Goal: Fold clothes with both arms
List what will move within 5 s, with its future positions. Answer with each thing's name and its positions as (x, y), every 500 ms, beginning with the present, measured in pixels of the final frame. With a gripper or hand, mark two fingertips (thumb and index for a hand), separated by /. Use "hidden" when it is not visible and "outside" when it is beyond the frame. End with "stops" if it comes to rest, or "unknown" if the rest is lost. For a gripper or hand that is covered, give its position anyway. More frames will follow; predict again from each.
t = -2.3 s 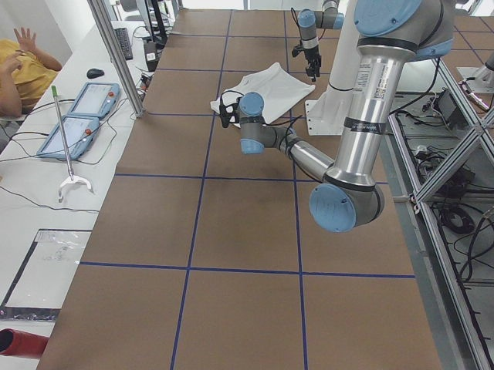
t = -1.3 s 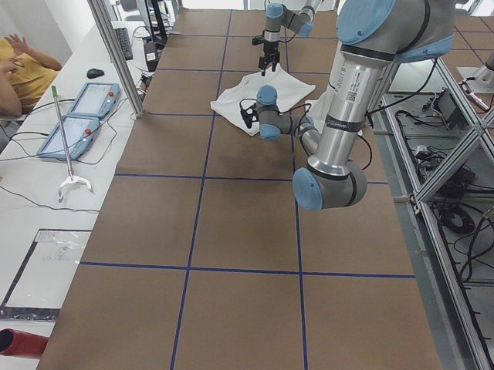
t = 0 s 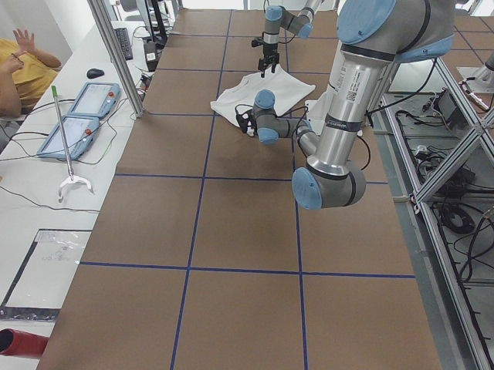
white cloth: (262, 97) (255, 101) (245, 105) (230, 110) (224, 113) stops
hand on the left: (14, 55)/(22, 54) (10, 54)/(18, 51) (8, 53)/(15, 49) (8, 54)/(15, 50) (8, 55)/(14, 51) (7, 54)/(14, 51) (7, 54)/(14, 51) (6, 53)/(13, 50) (5, 52)/(12, 49) (4, 51)/(12, 48) (3, 55)/(10, 57)
hand on the right: (33, 34)/(26, 29) (23, 38)/(17, 32) (16, 41)/(10, 33) (17, 40)/(12, 32) (17, 39)/(12, 32) (16, 40)/(12, 32) (16, 40)/(12, 32) (15, 41)/(11, 32) (14, 41)/(10, 32) (12, 42)/(9, 32) (9, 42)/(3, 34)
robot's left gripper: (254, 133)/(252, 129) (244, 134)/(243, 134) (207, 131)/(207, 131) (177, 126)/(177, 126) (170, 123)/(170, 122) (168, 132)/(168, 121) (170, 135)/(170, 124) stops
robot's right gripper: (264, 78)/(273, 74) (264, 79)/(274, 74) (263, 78)/(272, 74) (259, 79)/(268, 76) (259, 85)/(268, 81) (262, 95)/(268, 89) (267, 100)/(268, 89) (270, 103)/(266, 90) (271, 101)/(267, 88) (265, 95)/(261, 81) (268, 87)/(267, 74)

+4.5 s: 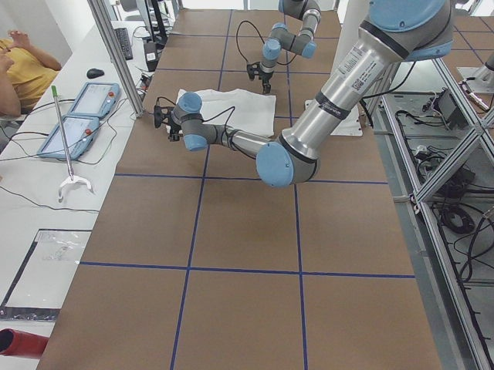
hand on the right: (12, 42)/(8, 32) (8, 42)/(2, 34) (10, 41)/(4, 33) (12, 41)/(8, 32) (15, 38)/(8, 31) (17, 35)/(7, 31) (19, 31)/(6, 31) (21, 31)/(9, 29) (22, 31)/(13, 27) (25, 33)/(17, 28) (28, 34)/(21, 30)
robot's left gripper: (171, 138)/(171, 126) (171, 136)/(171, 124) (171, 135)/(171, 123) (171, 135)/(171, 122) (172, 135)/(172, 122) (172, 135)/(172, 122) (173, 133)/(173, 121) (202, 127)/(200, 114) (249, 126)/(246, 114) (275, 136)/(271, 126) (278, 138)/(274, 130)
robot's right gripper: (266, 94)/(261, 81) (268, 87)/(267, 75) (267, 94)/(275, 86) (266, 100)/(278, 96) (266, 100)/(277, 97) (270, 100)/(273, 99) (272, 99)/(272, 99) (274, 93)/(274, 93) stops

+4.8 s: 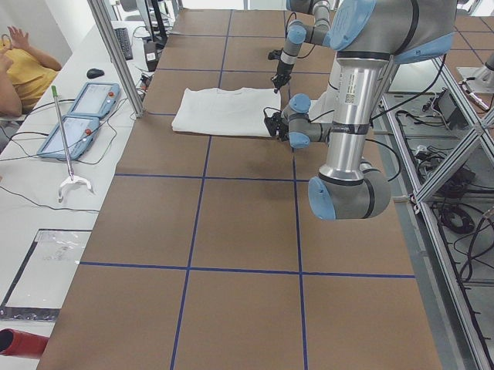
white cloth: (227, 112) (230, 111) (233, 111) (246, 111) (247, 110) (241, 110) (235, 112) stops
hand on the left: (4, 50)/(9, 45) (5, 51)/(11, 47) (5, 52)/(12, 49) (9, 54)/(17, 53) (13, 56)/(21, 58) (14, 54)/(22, 56) (14, 51)/(21, 52) (9, 50)/(16, 51) (10, 51)/(17, 52) stops
hand on the right: (28, 34)/(20, 29) (29, 34)/(22, 30) (31, 35)/(24, 31) (22, 48)/(18, 49) (24, 52)/(20, 55) (22, 50)/(18, 53) (17, 46)/(14, 48) (11, 46)/(7, 45) stops
robot's left gripper: (278, 138)/(274, 129) (277, 133)/(276, 132) (287, 123)/(286, 122) (301, 105)/(301, 105) (292, 91)/(292, 90) (254, 96)/(254, 95) (230, 109)/(230, 108) (200, 133)/(199, 124) (182, 142)/(183, 130) (163, 173)/(170, 160) (149, 209)/(161, 195)
robot's right gripper: (277, 93)/(277, 93) (277, 93)/(278, 93) (284, 93)/(285, 93) (295, 86)/(295, 86) (277, 73)/(277, 72) (249, 71)/(249, 71) (228, 79)/(229, 78) (204, 84)/(209, 81) (196, 65)/(203, 59) (204, 28)/(207, 22) (224, 9)/(225, 3)

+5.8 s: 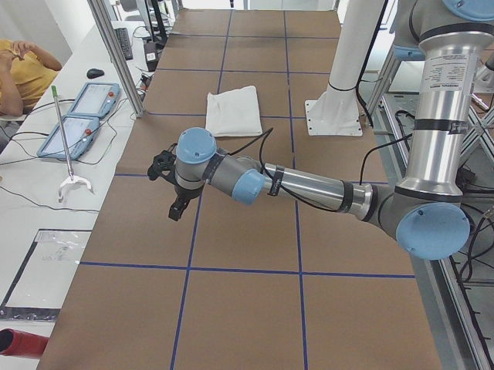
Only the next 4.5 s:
hand on the right: (19, 50)/(14, 52) (16, 48)/(12, 49) (14, 45)/(9, 46) (14, 45)/(9, 45) (15, 46)/(10, 46) (15, 46)/(9, 46) (14, 45)/(8, 45) (13, 45)/(7, 44) (15, 45)/(9, 46) (16, 45)/(12, 47)
robot's left gripper: (178, 216)/(193, 193) (179, 221)/(194, 198) (190, 228)/(203, 205) (192, 231)/(205, 207) (197, 235)/(207, 210) (200, 239)/(208, 214) (203, 244)/(206, 218) (195, 245)/(200, 219) (193, 241)/(198, 216) (192, 237)/(198, 211)

